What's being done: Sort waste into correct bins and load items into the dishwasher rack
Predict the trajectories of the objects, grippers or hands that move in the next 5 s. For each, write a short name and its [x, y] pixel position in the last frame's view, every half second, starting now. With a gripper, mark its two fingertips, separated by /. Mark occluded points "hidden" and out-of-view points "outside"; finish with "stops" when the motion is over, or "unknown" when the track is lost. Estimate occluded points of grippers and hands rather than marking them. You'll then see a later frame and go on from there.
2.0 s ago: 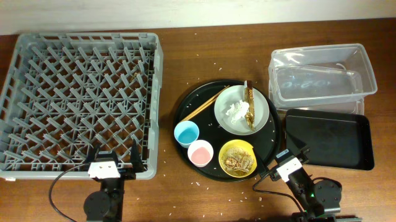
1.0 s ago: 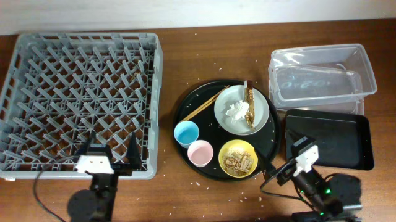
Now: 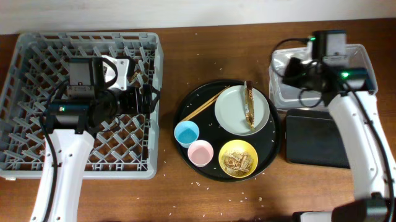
gold and brown wrapper: [249, 106] [249, 106] [296, 84] [298, 80] [298, 80] hidden hidden [298, 80] stops
pink cup: [200, 153] [200, 153] [200, 153] [200, 153] [211, 129] [191, 111] [191, 106] [91, 128] [81, 150] [88, 154] [87, 153]
robot's left gripper: [130, 93]/[159, 94] [130, 93]/[160, 94] [130, 97]/[160, 97] [117, 89]/[151, 92] [160, 88]/[179, 92] [186, 96]/[183, 109] [192, 102]/[191, 110] [81, 125]/[97, 113] [72, 160]/[85, 144] [73, 172]/[94, 145] [119, 115]/[145, 108]
robot's right gripper: [288, 74]/[288, 74] [241, 104]/[259, 105] [286, 69]/[306, 81] [204, 151]/[217, 148] [225, 125]/[225, 125] [201, 102]/[201, 102] [199, 95]/[199, 95] [214, 113]/[230, 111] [207, 126]/[227, 120] [210, 129]/[231, 123] [188, 133]/[204, 128]

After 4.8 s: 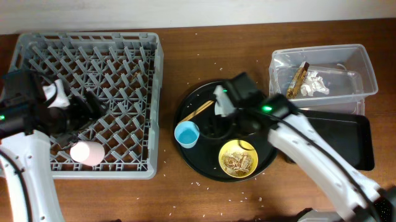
blue cup: [186, 134] [192, 128] [197, 122] [200, 112] [201, 113] [200, 111] [109, 130] [42, 150] [45, 159] stops
yellow bowl: [238, 158] [238, 158] [238, 158] [238, 158] [238, 158] [238, 158] [238, 158] [238, 158] [238, 158] [238, 159] [250, 147]
food scraps: [237, 162] [237, 162] [237, 162] [237, 162] [237, 162] [237, 162] [237, 162] [237, 162] [237, 162] [238, 162] [250, 152]
robot's left gripper: [79, 129]/[105, 108] [143, 95]/[161, 95] [197, 113]/[197, 120] [198, 112]/[196, 120] [199, 108]/[197, 116] [199, 108]/[196, 115] [140, 106]/[153, 100] [27, 158]/[37, 138] [42, 159]/[57, 129] [122, 98]/[155, 97] [122, 99]/[155, 98]
robot's right gripper: [205, 135]/[224, 131] [209, 128]/[209, 128] [196, 113]/[196, 113] [199, 102]/[199, 102] [200, 106]/[200, 106] [199, 102]/[199, 101] [230, 101]/[244, 90] [218, 119]/[239, 112] [221, 117]/[243, 111] [212, 156]/[221, 156] [228, 146]/[228, 146]

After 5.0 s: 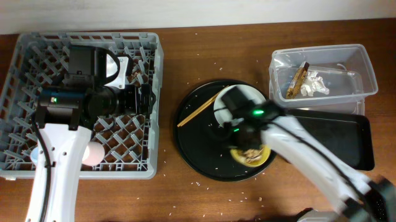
yellow bowl: [250, 147] [284, 132] [318, 117] [284, 133] [235, 155] [228, 158] stops
food scraps: [250, 152] [286, 146] [323, 141] [324, 141] [325, 138] hidden [325, 138] stops
robot's left gripper: [122, 99]/[155, 98] [121, 99]/[155, 98] [121, 99]/[155, 98] [121, 99]/[155, 98] [121, 99]/[155, 98] [121, 99]/[155, 98] [121, 99]/[155, 98] [121, 99]/[155, 98] [191, 94]/[198, 98] [194, 102]/[202, 106] [200, 112]/[206, 116]
robot's right gripper: [228, 146]/[228, 146] [315, 109]/[315, 109] [321, 112]/[321, 112] [306, 114]/[306, 114] [211, 167]/[218, 163] [215, 108]/[246, 98] [299, 123]/[338, 125] [284, 132]/[317, 133] stops

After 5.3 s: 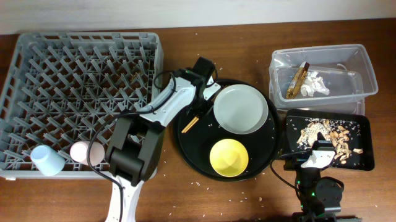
yellow bowl: [228, 158] [234, 157] [238, 157] [239, 157] [239, 157] [239, 157] [239, 157] [239, 158] [236, 156] [185, 120] [115, 84]
wooden chopstick: [204, 109] [200, 111] [199, 120] [169, 110] [146, 102] stops
wooden chopstick: [207, 110] [203, 113] [213, 125] [214, 126] [205, 123] [177, 113] [149, 103] stops
pale grey plate: [241, 109] [238, 107] [247, 115] stops
robot's left gripper: [198, 108]/[206, 113] [195, 102]/[203, 108] [200, 118]/[200, 118] [141, 81]/[141, 81] [203, 118]/[213, 122] [194, 119]/[194, 119] [134, 110]/[154, 110] [214, 152]/[225, 160] [223, 151]/[228, 153] [137, 79]/[137, 79] [104, 86]/[104, 86]

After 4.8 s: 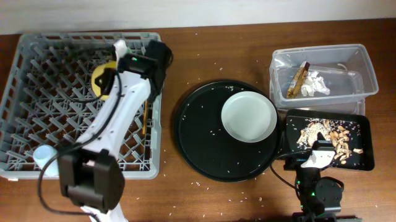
yellow bowl: [107, 80] [130, 91] [124, 96] [136, 109] stops
pale grey plate: [249, 117] [249, 117] [249, 117] [248, 118] [224, 116] [113, 90] [103, 94] stops
robot's left gripper: [96, 81]/[96, 81] [119, 90]/[119, 90] [117, 93]/[117, 93] [185, 104]/[209, 109] [217, 121]/[217, 121] [59, 65]/[59, 65] [67, 88]/[90, 89] [122, 84]/[161, 85] [94, 97]/[136, 98] [112, 140]/[145, 140] [113, 141]/[146, 142]

